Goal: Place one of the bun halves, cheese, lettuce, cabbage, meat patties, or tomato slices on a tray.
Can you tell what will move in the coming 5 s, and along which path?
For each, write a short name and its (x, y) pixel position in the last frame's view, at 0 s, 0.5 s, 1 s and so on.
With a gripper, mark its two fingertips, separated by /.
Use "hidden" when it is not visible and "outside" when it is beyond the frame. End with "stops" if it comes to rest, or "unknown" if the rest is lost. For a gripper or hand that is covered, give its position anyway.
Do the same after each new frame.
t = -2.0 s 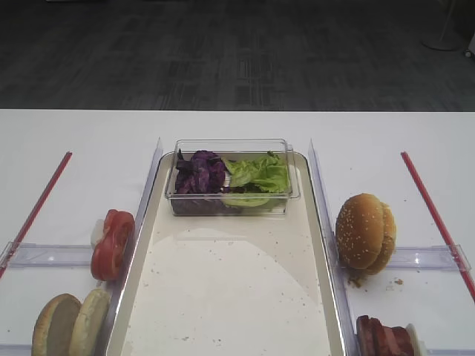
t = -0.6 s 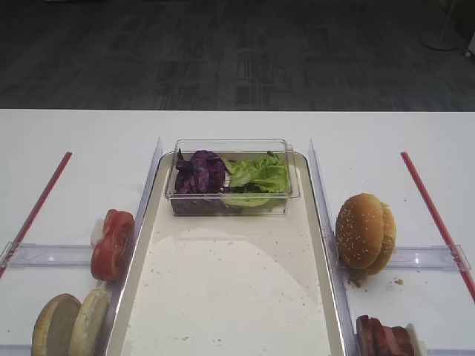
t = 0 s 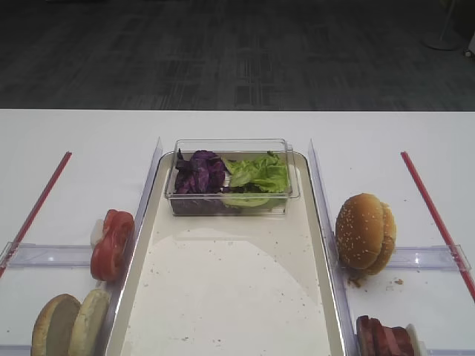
robot's left gripper: outside outside outside outside outside (21, 278)/(72, 281) (69, 318)/(120, 325) (79, 313)/(130, 318) (71, 319)/(121, 325) (71, 329)/(115, 333) (73, 328)/(107, 332)

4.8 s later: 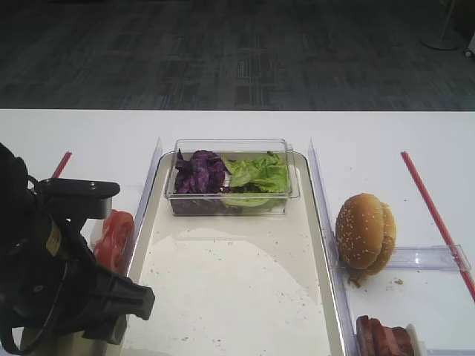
pale bun half: (89, 326) (89, 326) (89, 326) (88, 326) (93, 313) (96, 300) (87, 286) (77, 261) (99, 247) (161, 236) (206, 235)
bun half with browned rim: (49, 332) (55, 332) (56, 332) (57, 332) (58, 332) (59, 332) (60, 331) stops
robot's left gripper: (71, 328)/(113, 332) (78, 328)/(100, 331) (83, 326)/(91, 328) (81, 326)/(87, 327) (83, 306)/(89, 307) (89, 283)/(95, 284) (77, 271)/(83, 272) (69, 240)/(75, 241) (77, 237)/(82, 237) (151, 231)/(156, 231) (221, 204)/(225, 203)

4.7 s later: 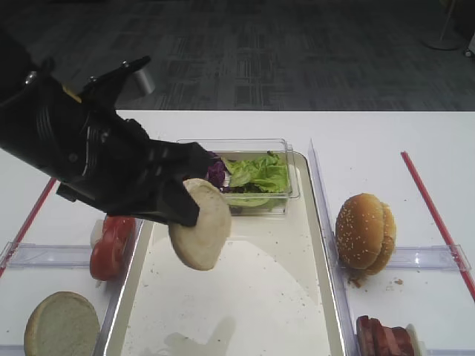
pale bun half: (200, 224) (210, 244) (221, 263) (232, 283) (240, 300) (245, 304) stops
robot's left gripper: (190, 218)/(195, 218) (226, 202)/(230, 200) (226, 256)/(231, 255) (224, 279)/(230, 278) (208, 282)/(248, 275) (207, 282)/(248, 275) (208, 280)/(248, 274) (212, 242)/(253, 234) (209, 236)/(251, 228) (173, 247)/(216, 248) (136, 247)/(181, 252)

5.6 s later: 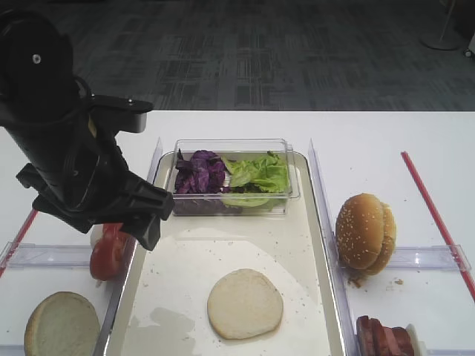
robot's left gripper: (100, 229)/(146, 240) (92, 228)/(138, 240) (14, 214)/(63, 217) outside/(1, 215) outside outside outside outside stops

